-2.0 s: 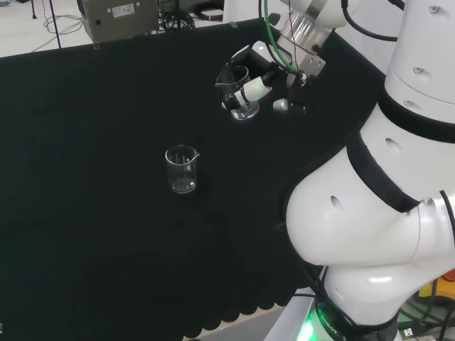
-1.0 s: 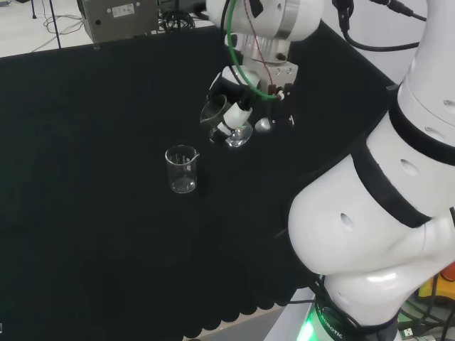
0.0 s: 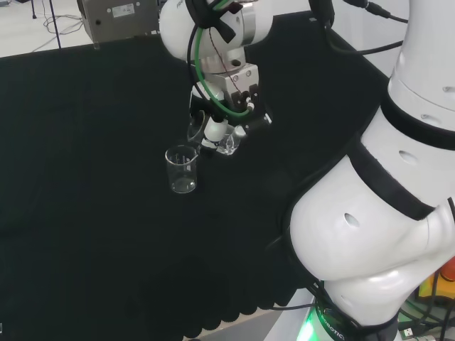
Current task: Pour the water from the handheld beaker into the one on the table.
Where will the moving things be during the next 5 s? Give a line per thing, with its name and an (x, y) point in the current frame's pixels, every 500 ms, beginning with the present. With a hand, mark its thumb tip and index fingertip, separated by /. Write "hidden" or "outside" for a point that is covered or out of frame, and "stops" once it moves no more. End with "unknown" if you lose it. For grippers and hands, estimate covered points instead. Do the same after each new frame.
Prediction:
clear glass beaker: (213, 134) (203, 130) (204, 136) (206, 137) (207, 136) (206, 136) (205, 137) (203, 137) stops
five-fingered robot hand: (204, 154)/(194, 124) (196, 152)/(184, 119) (198, 156)/(184, 125) (201, 158)/(185, 128) (202, 158)/(186, 128) (201, 158)/(184, 128) (200, 158)/(182, 129) (199, 159)/(180, 131) (199, 161)/(179, 133) stops

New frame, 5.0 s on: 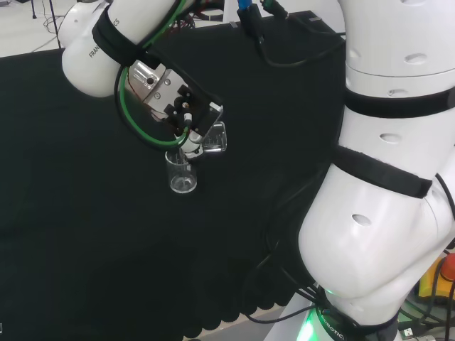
clear glass beaker: (201, 139) (202, 139) (203, 139) (201, 139) (198, 139) (197, 139) (197, 139) (198, 138) (196, 135) (198, 131) (198, 129)
five-fingered robot hand: (198, 162)/(178, 135) (198, 162)/(179, 135) (199, 162)/(180, 136) (197, 163)/(178, 136) (194, 164)/(175, 137) (193, 165)/(173, 138) (193, 164)/(173, 137) (193, 163)/(174, 136) (190, 160)/(173, 131) (192, 153)/(176, 124) (193, 149)/(177, 120)

